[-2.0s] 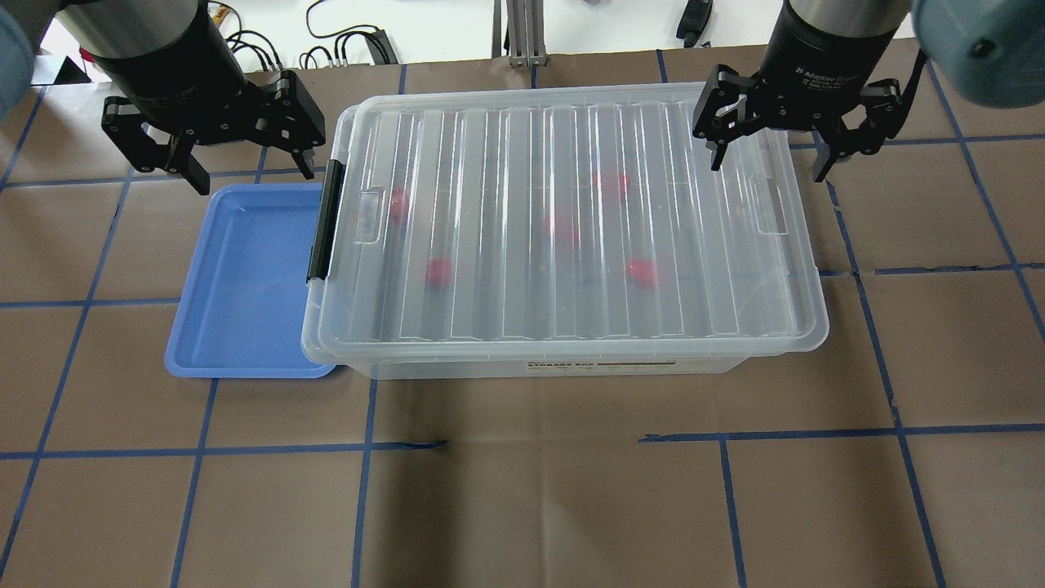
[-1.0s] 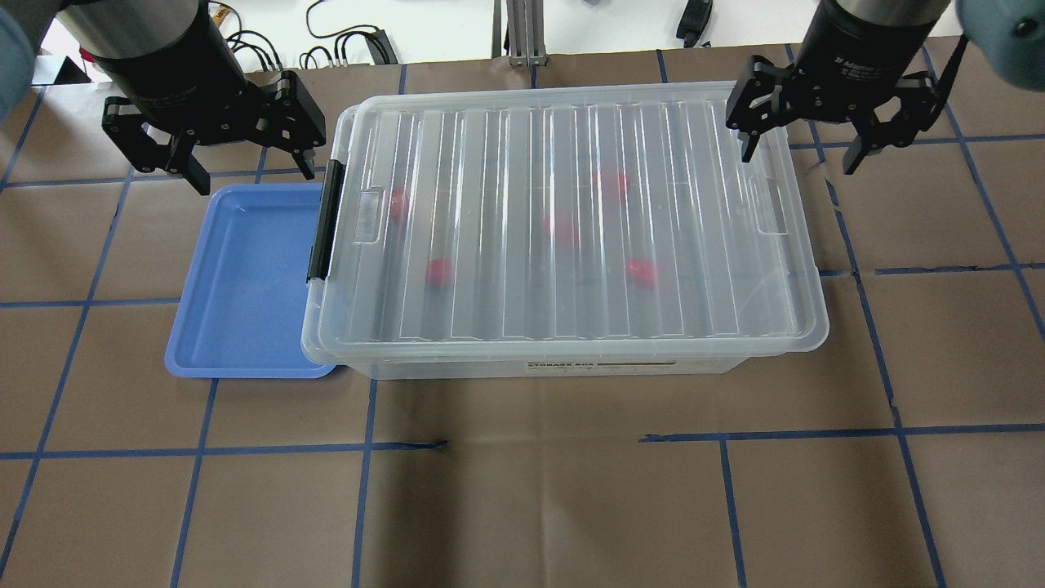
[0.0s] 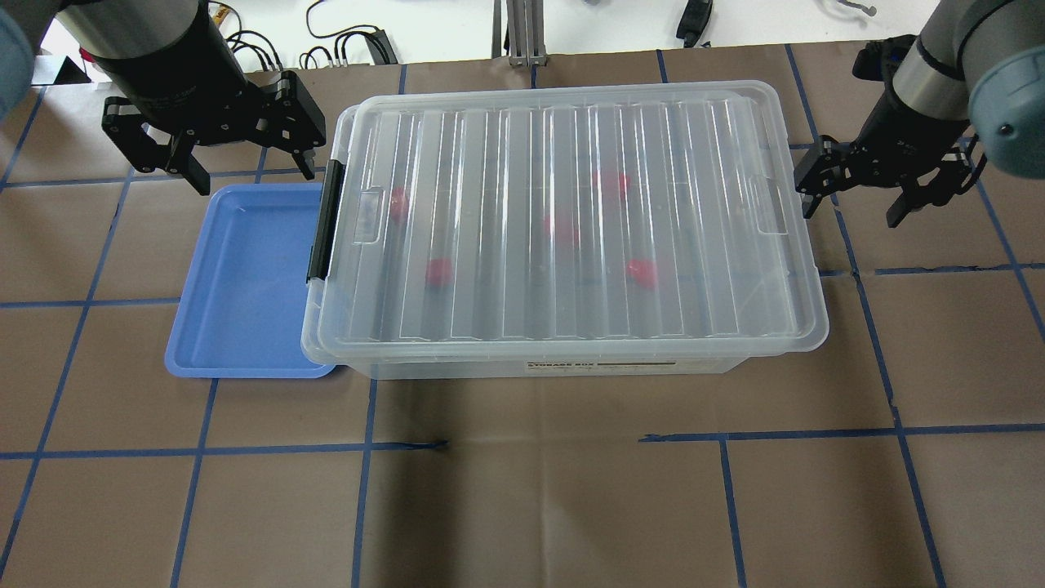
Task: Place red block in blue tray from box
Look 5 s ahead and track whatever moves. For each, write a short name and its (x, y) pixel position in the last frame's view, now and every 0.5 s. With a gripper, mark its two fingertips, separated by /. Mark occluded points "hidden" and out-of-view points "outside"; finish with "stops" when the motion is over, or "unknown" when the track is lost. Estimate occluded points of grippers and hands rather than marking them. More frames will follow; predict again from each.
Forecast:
clear plastic box lid: (568, 214) (569, 213) (580, 212) (612, 212) (658, 214) (696, 218) (714, 219) stops
robot's left gripper: (213, 187)/(307, 172) (213, 187)/(307, 172) (213, 187)/(307, 172) (213, 187)/(307, 172) (213, 187)/(308, 172) (213, 187)/(308, 172) (214, 189)/(309, 175) (237, 188)/(323, 199) (285, 180)/(334, 226) (349, 186)/(366, 241) (406, 214)/(411, 266)
robot's right gripper: (810, 211)/(888, 219) (792, 234)/(865, 243) (797, 226)/(869, 227) (839, 222)/(912, 220) (884, 230)/(957, 225) (927, 238)/(999, 230) (946, 231)/(1020, 223) (974, 209)/outside (964, 188)/outside (839, 161)/(939, 178) (729, 174)/(825, 196)

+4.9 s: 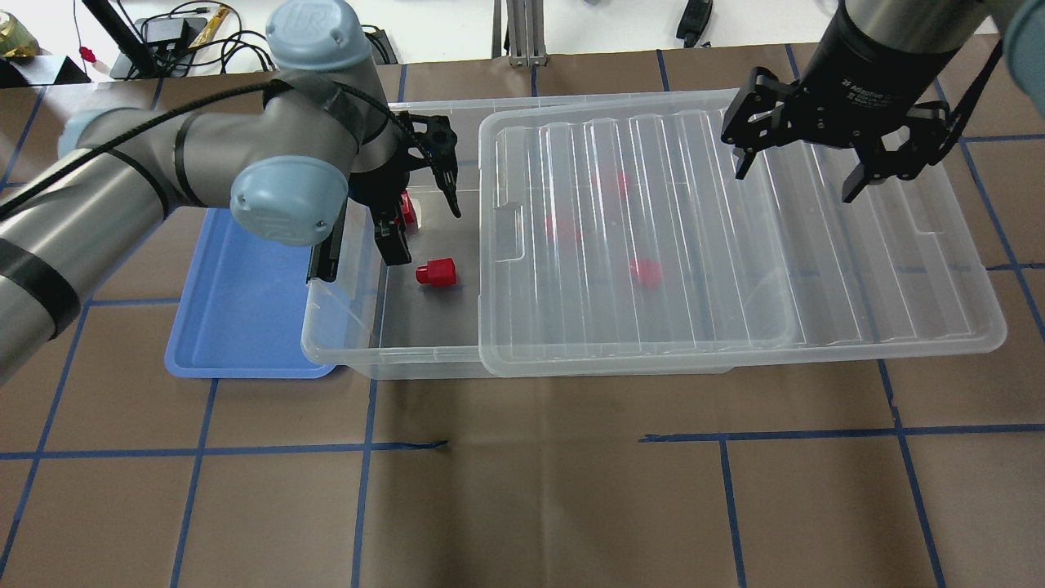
red block: (436, 273) (436, 273) (436, 273) (436, 266) (427, 248) (388, 208) (272, 195) (243, 234) (254, 253) (266, 270) (276, 283)
robot's left gripper: (395, 206)/(402, 258) (424, 227)/(425, 276) (432, 236)/(433, 283) (433, 251)/(433, 280) (424, 244)/(425, 263) (379, 204)/(380, 225) (263, 188)/(264, 209) (237, 227)/(234, 247) (266, 264)/(262, 283) (272, 268)/(267, 293) (265, 240)/(259, 289)
robot's right gripper: (745, 172)/(842, 193) (712, 152)/(805, 174) (710, 131)/(802, 149) (713, 136)/(805, 153) (715, 154)/(806, 171) (728, 157)/(821, 172) (773, 148)/(867, 159) (927, 146)/(1021, 148) outside (1041, 270)/outside (1009, 286)/outside

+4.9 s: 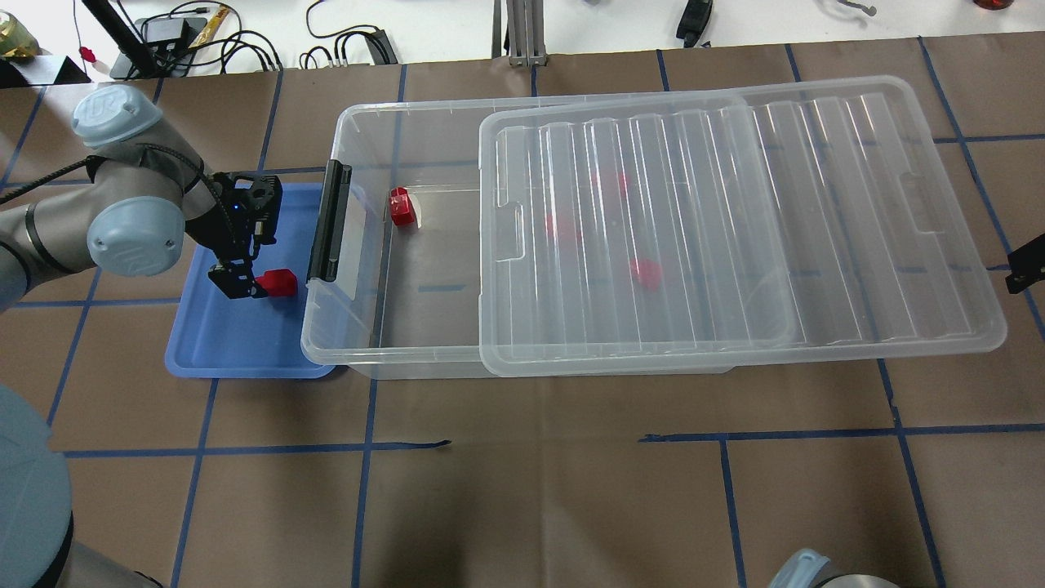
clear plastic box lid: (717, 217) (717, 217) (715, 217) (703, 215) (688, 212) (670, 210) (649, 209) (627, 209) (608, 209) (589, 210) (570, 211)
robot's left gripper: (268, 247)/(261, 293) (260, 222)/(262, 274) (275, 202)/(297, 253) (248, 164)/(304, 205) (213, 150)/(297, 165) (202, 160)/(294, 150) (218, 167)/(308, 153) (223, 182)/(311, 168) stops
robot's right gripper: (1016, 285)/outside (997, 284)/outside (982, 287)/outside (966, 290)/(1040, 305) (947, 286)/(1020, 302) (924, 282)/(994, 298) (902, 273)/(973, 284) (881, 267)/(951, 275) (843, 264)/(913, 272) (815, 263)/(885, 271) (826, 233)/(898, 241)

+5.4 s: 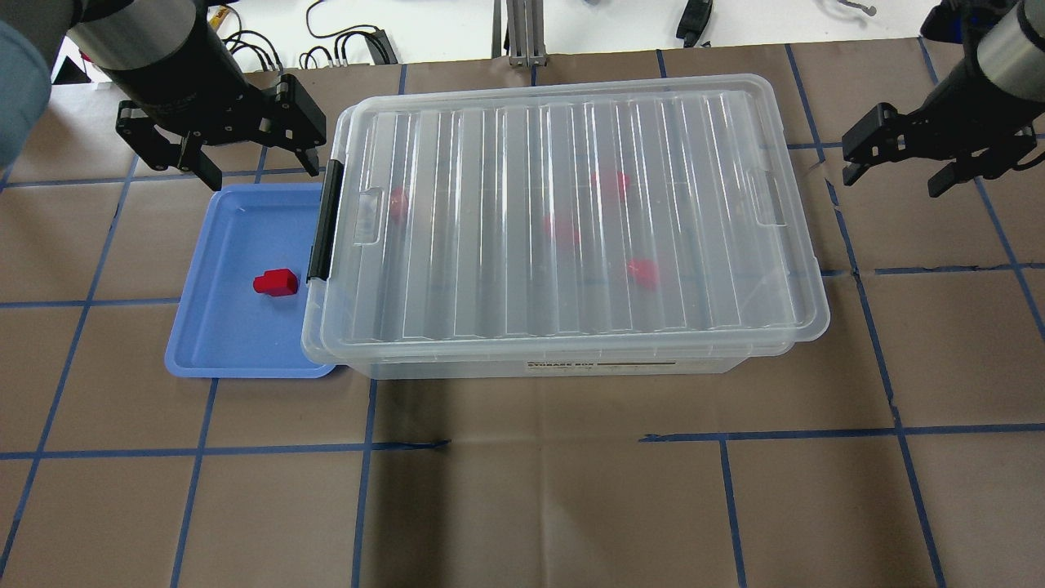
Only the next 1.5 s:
robot's right gripper: (847, 179)/(926, 190) (805, 136)/(898, 149) (746, 144)/(842, 157) (727, 148)/(824, 160)

